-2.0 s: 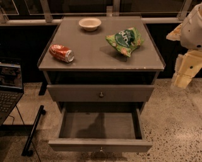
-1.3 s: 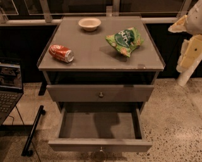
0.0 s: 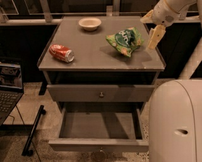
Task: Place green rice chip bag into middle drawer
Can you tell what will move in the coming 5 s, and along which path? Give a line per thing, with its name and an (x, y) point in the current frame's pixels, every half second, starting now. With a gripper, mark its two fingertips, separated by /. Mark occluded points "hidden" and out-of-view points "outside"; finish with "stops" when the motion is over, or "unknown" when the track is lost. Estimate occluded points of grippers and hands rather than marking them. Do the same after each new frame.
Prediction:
robot gripper: (141, 20)/(149, 50) (142, 18)/(148, 49) (144, 16)/(147, 48) (137, 20)/(142, 51) (129, 24)/(135, 54) (123, 26)/(130, 56) (123, 31)/(131, 60) (125, 36)/(131, 61) (125, 38)/(129, 58) (125, 39)/(128, 54) (125, 39)/(128, 52)

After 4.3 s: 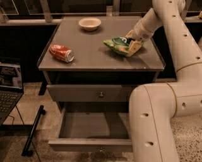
green rice chip bag: (124, 45) (124, 44) (123, 43) (126, 42) (128, 40) (136, 36) (155, 24) (158, 20) (157, 25) (151, 38) (151, 58)
robot gripper: (125, 39)/(128, 56) (125, 40)/(128, 52) (125, 39)/(127, 51) (127, 38)/(128, 49) (129, 38)/(129, 46) (135, 35)/(135, 41) (151, 26)/(152, 31) (154, 24)/(154, 29) (153, 28)/(153, 34) (148, 41)/(147, 46) (148, 64)/(146, 68)

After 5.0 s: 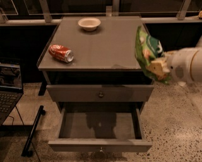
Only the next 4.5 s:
green rice chip bag: (151, 58) (148, 79) (148, 86) (145, 102) (140, 115) (135, 122) (130, 123) (125, 122) (122, 122) (121, 122)
robot gripper: (148, 64)/(146, 68) (145, 85)/(144, 88) (145, 90)/(143, 93) (142, 104)/(140, 107) (138, 115)/(136, 117) (133, 120)/(132, 122) (128, 120)/(127, 122) (123, 119)/(121, 121) (120, 119)/(119, 121) (120, 119)/(118, 121)

